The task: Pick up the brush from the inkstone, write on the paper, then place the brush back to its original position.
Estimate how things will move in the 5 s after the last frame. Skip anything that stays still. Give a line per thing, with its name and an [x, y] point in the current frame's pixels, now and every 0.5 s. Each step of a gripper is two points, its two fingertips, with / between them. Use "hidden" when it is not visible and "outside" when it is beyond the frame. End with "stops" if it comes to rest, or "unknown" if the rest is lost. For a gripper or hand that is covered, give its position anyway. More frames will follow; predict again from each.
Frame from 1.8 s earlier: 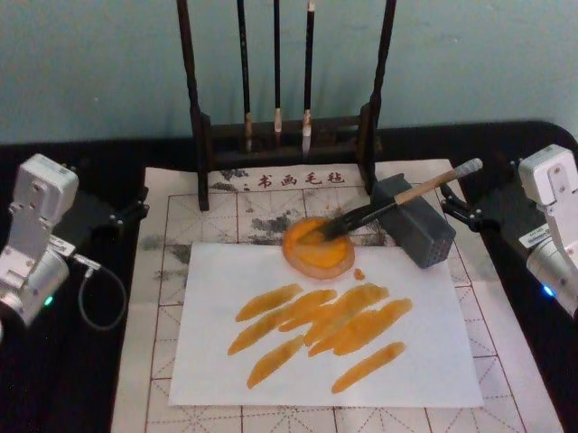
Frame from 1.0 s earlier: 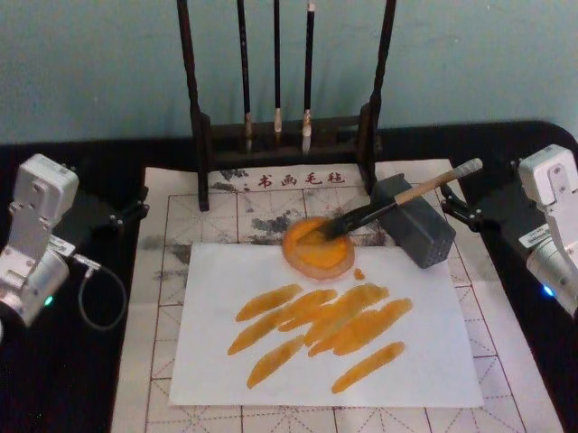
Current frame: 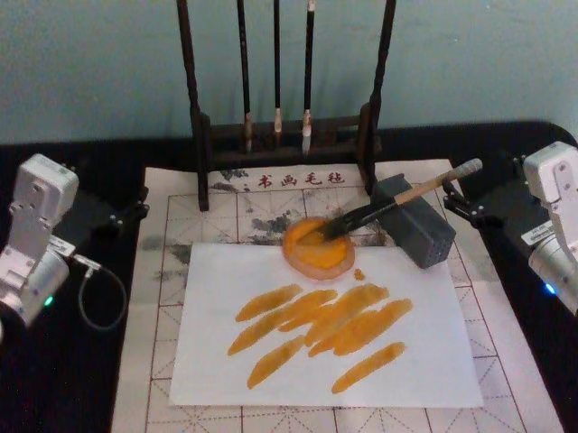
robot's right gripper: [447, 179]/[500, 150] [460, 175]/[515, 155] [464, 178]/[513, 172] [458, 182]/[498, 185] [452, 170]/[477, 187] [442, 159]/[458, 182] [441, 156]/[452, 182] [441, 156]/[452, 182] [441, 156]/[452, 182] [443, 161]/[449, 176] [446, 168]/[449, 173]

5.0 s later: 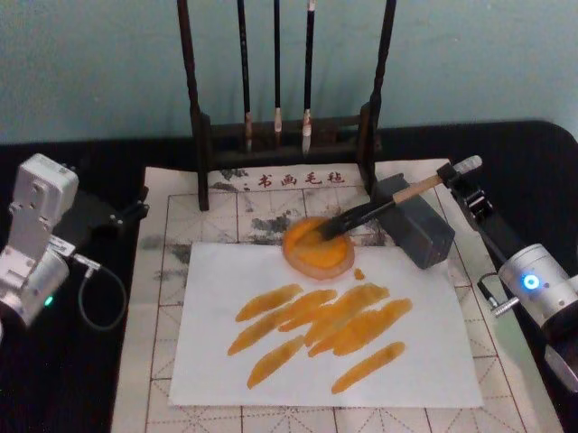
large calligraphy brush with wooden handle: [387, 202] [387, 202] [393, 197] [399, 190] [396, 191] [395, 215] [394, 238] [387, 249] [377, 274] [366, 292] [361, 295]
robot's right gripper: [446, 168]/[449, 173] [446, 168]/[449, 173] [450, 165]/[452, 171] [462, 157]/[463, 163] [459, 152]/[460, 157] [459, 168]/[460, 172] [449, 184]/[450, 187] [440, 193]/[442, 195] [424, 214]/[426, 215] [411, 227]/[413, 228] [406, 230]/[408, 231]

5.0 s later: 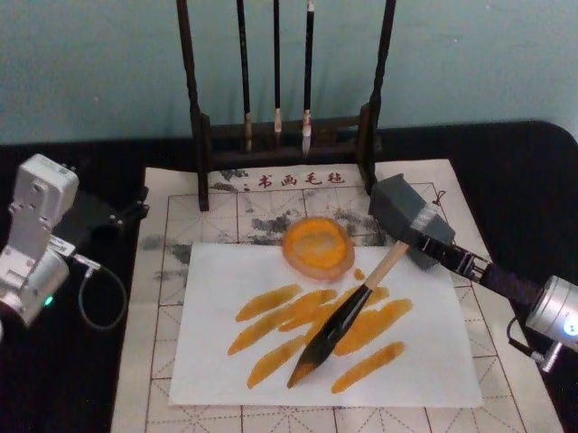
large calligraphy brush with wooden handle: [361, 295] [365, 295] [368, 294] [374, 292] [391, 283] [405, 264] [409, 251] [410, 241] [410, 227] [404, 212] [395, 203]
robot's right gripper: [406, 230]/[408, 231] [405, 234]/[408, 234] [410, 234]/[412, 234] [421, 230]/[423, 230] [438, 223]/[440, 224] [454, 210]/[456, 212] [470, 187]/[472, 190] [469, 187]/[470, 189] [469, 181]/[471, 183] [465, 168]/[467, 172] [452, 162]/[454, 166]

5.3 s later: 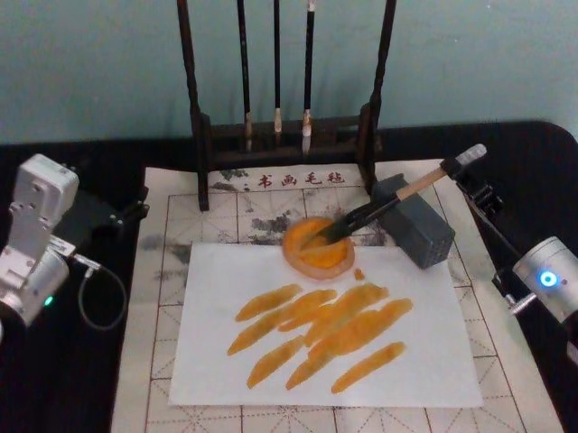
robot's right gripper: [449, 159]/[452, 163] [444, 162]/[447, 166] [444, 163]/[447, 168] [444, 168]/[447, 172] [446, 172]/[448, 176] [446, 172]/[449, 176] [445, 172]/[448, 176] [441, 165]/[450, 179] [439, 161]/[453, 184] [443, 160]/[456, 183] [453, 183]/[477, 199]

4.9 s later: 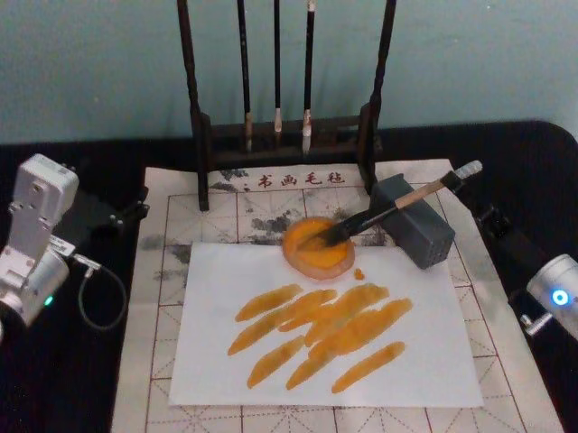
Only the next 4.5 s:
robot's right gripper: [449, 175]/[468, 194] [470, 194]/[507, 202] [466, 213]/[511, 214] stops

